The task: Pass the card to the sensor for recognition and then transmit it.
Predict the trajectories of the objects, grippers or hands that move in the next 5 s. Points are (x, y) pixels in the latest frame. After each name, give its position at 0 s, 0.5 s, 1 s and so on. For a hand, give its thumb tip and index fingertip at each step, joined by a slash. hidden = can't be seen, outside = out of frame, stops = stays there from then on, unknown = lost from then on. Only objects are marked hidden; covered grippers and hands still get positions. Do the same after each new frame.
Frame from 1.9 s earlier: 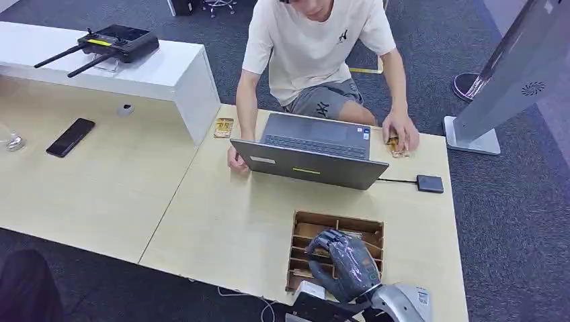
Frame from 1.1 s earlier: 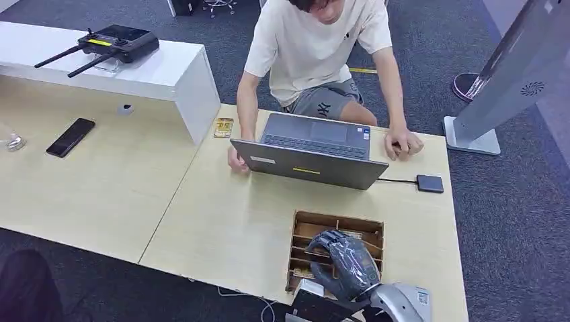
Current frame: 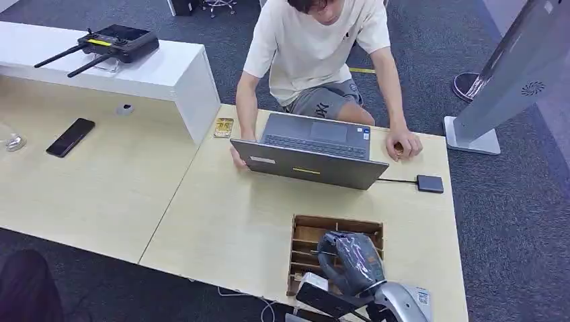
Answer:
yellow hotel card: (323, 254) (327, 246) (334, 228) (346, 202) (342, 212) hidden hidden hidden hidden hidden hidden
yellow hotel card: (399, 149) (399, 149) (399, 149) (399, 149) hidden hidden hidden hidden hidden hidden (387, 148)
robot hand: (321, 256)/(320, 249) (326, 248)/(325, 242) (339, 229)/(338, 221) (361, 199)/(359, 191) (370, 163)/(368, 156) (346, 94)/(345, 85) (329, 97)/(330, 86) (316, 118)/(321, 86) (311, 163)/(319, 106) (310, 201)/(315, 158) (309, 239)/(311, 210)
human hand on the right: (395, 157)/(405, 156) (395, 157)/(405, 156) (395, 157)/(404, 156) (395, 157)/(404, 156) (394, 157)/(404, 156) (394, 156)/(404, 156) (394, 154)/(407, 155) (393, 149)/(407, 151) stops

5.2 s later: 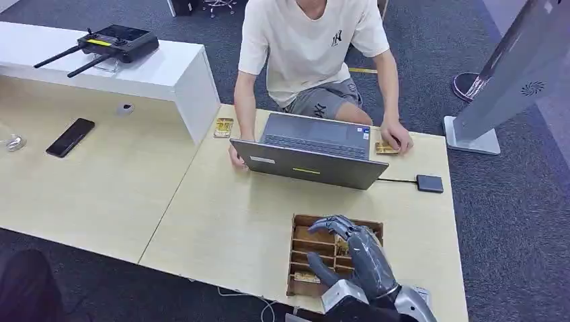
yellow hotel card: (306, 278) (306, 278) (306, 278) (306, 278) (306, 278) (306, 278) (306, 278) (307, 276) (309, 274) (311, 271) (313, 265)
robot hand: (309, 254)/(309, 231) (305, 266)/(303, 243) (302, 277)/(297, 255) (300, 283)/(295, 263) (300, 286)/(296, 269) (302, 288)/(296, 271) (304, 290)/(296, 273) (307, 287)/(300, 272) (312, 281)/(307, 269) (316, 275)/(313, 266) (320, 269)/(317, 261)
human hand on the right: (395, 148)/(403, 150) outside outside outside (380, 137)/(391, 143) (381, 141)/(390, 145) (381, 145)/(389, 148) (382, 147)/(389, 150) stops

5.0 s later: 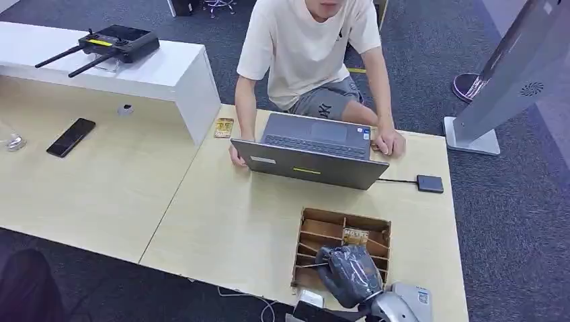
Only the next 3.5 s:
yellow hotel card: (313, 265) (320, 229) (334, 198) (319, 139) (313, 92) (328, 96) (351, 121) (375, 147)
robot hand: (320, 269)/(317, 261) (333, 232)/(329, 224) (350, 205)/(347, 196) (338, 144)/(334, 135) (329, 97)/(327, 88) (337, 104)/(337, 86) (351, 132)/(354, 100) (366, 160)/(370, 114)
human hand on the right: (384, 150)/(389, 153) (384, 150)/(389, 153) (379, 145)/(387, 147) (343, 98)/(356, 107) (312, 78)/(310, 87) (319, 89)/(310, 97) (340, 108)/(339, 117) (362, 127)/(368, 137)

